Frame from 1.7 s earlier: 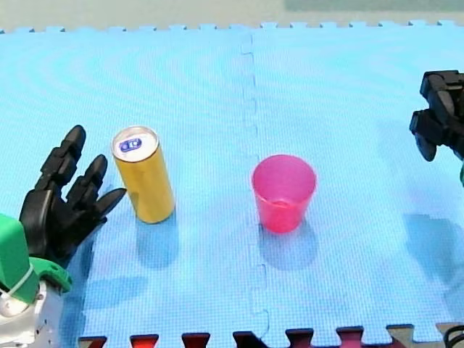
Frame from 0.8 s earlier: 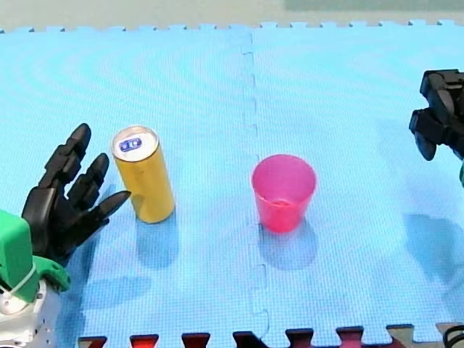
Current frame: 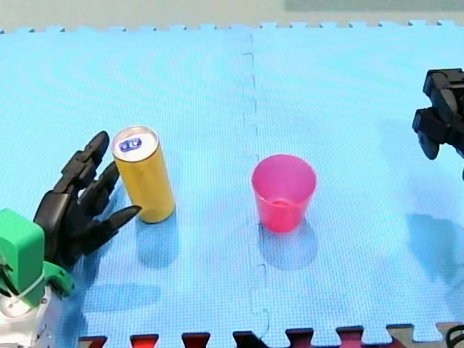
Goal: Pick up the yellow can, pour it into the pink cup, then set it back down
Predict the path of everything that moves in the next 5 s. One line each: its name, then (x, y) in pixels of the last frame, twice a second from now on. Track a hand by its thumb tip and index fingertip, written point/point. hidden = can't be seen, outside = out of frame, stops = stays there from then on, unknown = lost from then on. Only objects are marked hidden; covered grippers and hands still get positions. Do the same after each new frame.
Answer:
yellow can: (144, 175) (144, 175) (144, 175) (144, 175) (147, 175) (151, 176) (158, 176) (156, 168) (148, 149) (140, 130) (141, 113)
left robot hand: (140, 208)/(105, 133) (145, 204)/(111, 132) (150, 199)/(117, 131) (156, 195)/(123, 128) (161, 196)/(127, 138) (169, 196)/(136, 143) (180, 189)/(148, 147) (182, 180)/(149, 144) (177, 166)/(139, 126) (171, 151)/(128, 107) (172, 139)/(132, 87)
right robot hand: (432, 158)/(454, 115) (434, 158)/(455, 114) (435, 157)/(457, 114) (437, 156)/(458, 113) (438, 155)/(459, 112) (439, 155)/(461, 112) (442, 156)/(463, 113) (442, 157)/(462, 114) (438, 157)/(459, 113) (435, 157)/(457, 112) (430, 159)/(452, 115)

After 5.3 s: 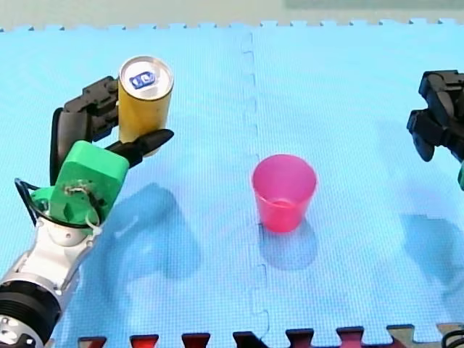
yellow can: (144, 106) (168, 96) (194, 101) (213, 114) (205, 115) (216, 104) (221, 104) (225, 103) stops
left robot hand: (173, 133)/(136, 80) (194, 129)/(165, 65) (214, 136)/(201, 67) (218, 149)/(219, 79) (210, 147)/(218, 78) (220, 138)/(234, 68) (223, 137)/(242, 69) (224, 135)/(250, 70) (221, 132)/(253, 70) (219, 129)/(255, 70) (218, 129)/(257, 71)
right robot hand: (427, 160)/(449, 116) (423, 162)/(445, 117) (420, 162)/(443, 118) (417, 162)/(439, 118) (412, 162)/(435, 119) (407, 163)/(431, 120) (406, 161)/(430, 118) (405, 158)/(429, 115) stops

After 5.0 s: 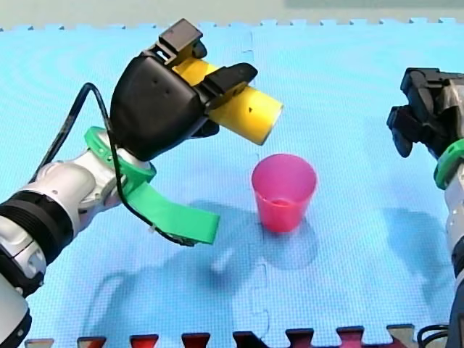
yellow can: (227, 101) (225, 100) (202, 96) (194, 93) (197, 106) (192, 128) (150, 131) (139, 153) (138, 171) (147, 175) (155, 180)
left robot hand: (218, 129)/(257, 71) (219, 129)/(254, 70) (213, 130)/(225, 59) (211, 127)/(204, 53) (218, 140)/(199, 71) (214, 153)/(182, 103) (172, 146)/(132, 115) (161, 168)/(121, 137) (160, 186)/(121, 152) (168, 191)/(131, 156) (176, 195)/(141, 159)
right robot hand: (405, 156)/(429, 113) (406, 155)/(431, 112) (408, 158)/(433, 115) (413, 158)/(437, 115) (413, 158)/(437, 115) (414, 158)/(438, 115) (418, 158)/(442, 114) (423, 158)/(446, 114) (427, 157)/(450, 113) stops

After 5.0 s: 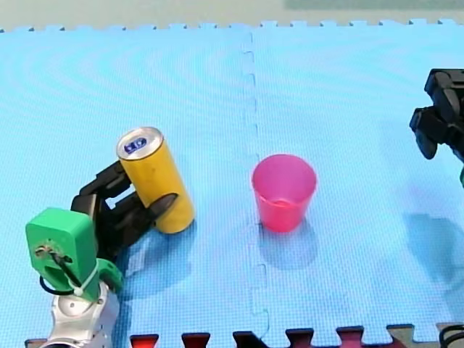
yellow can: (156, 180) (170, 188) (179, 193) (181, 195) (174, 195) (169, 191) stops
left robot hand: (177, 195)/(141, 159) (192, 207)/(159, 165) (203, 215)/(173, 168) (204, 218)/(175, 170) (199, 216)/(163, 169) (193, 209)/(133, 145) (188, 210)/(124, 142) (173, 205)/(117, 132) (163, 207)/(112, 130) (155, 210)/(108, 133) (151, 211)/(113, 136)

